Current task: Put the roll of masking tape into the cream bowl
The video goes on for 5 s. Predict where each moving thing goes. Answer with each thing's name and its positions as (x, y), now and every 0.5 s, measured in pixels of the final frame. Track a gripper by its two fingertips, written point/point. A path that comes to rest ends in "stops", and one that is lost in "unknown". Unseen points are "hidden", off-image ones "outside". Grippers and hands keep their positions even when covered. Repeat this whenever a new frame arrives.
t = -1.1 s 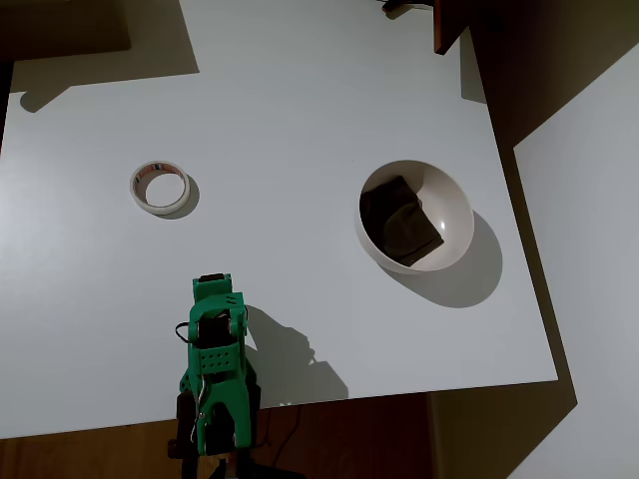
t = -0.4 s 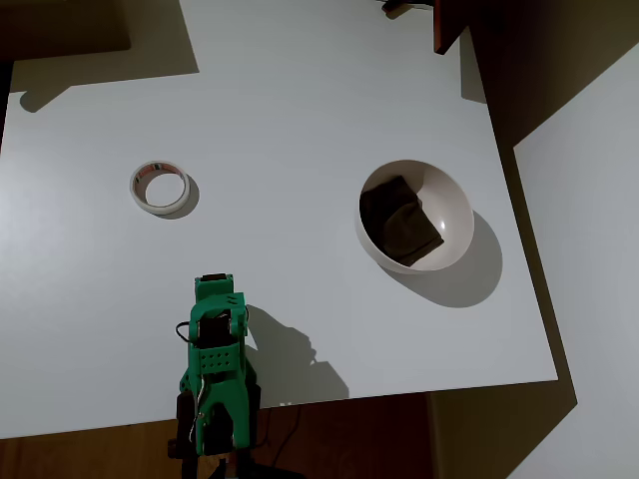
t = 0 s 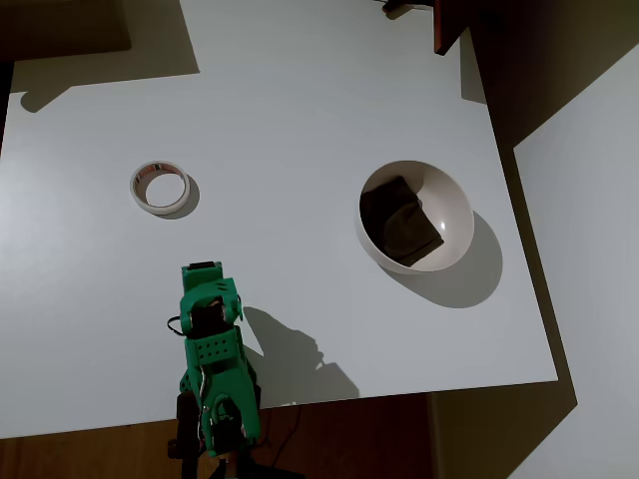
roll of masking tape: (160, 188) (160, 188) (160, 188) (160, 188) (160, 188) (160, 188) (162, 185) (157, 156) (230, 134) (360, 148) (414, 176)
gripper: (204, 270)/(204, 270) (174, 236)/(174, 236) (166, 212)/(165, 197) (162, 206)/(161, 190) (165, 208)/(164, 192) (167, 214)/(167, 200) (167, 208)/(167, 205) (161, 178)/(161, 175) (211, 161)/(212, 157) (360, 174)/(362, 172) (422, 204)/(424, 203)

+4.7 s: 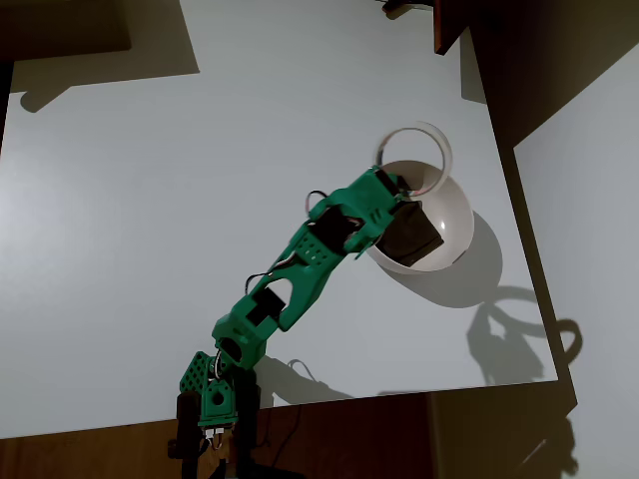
roll of masking tape: (412, 160) (415, 187) (417, 214) (418, 231) stops
gripper: (395, 182)/(398, 181) (423, 221)/(426, 219) (415, 232)/(431, 226) (390, 201)/(390, 201) (279, 148)/(279, 148) (208, 185)/(208, 185) (212, 223)/(212, 223) (209, 255)/(209, 255) (211, 281)/(211, 281) (212, 286)/(211, 286) (212, 286)/(212, 286)

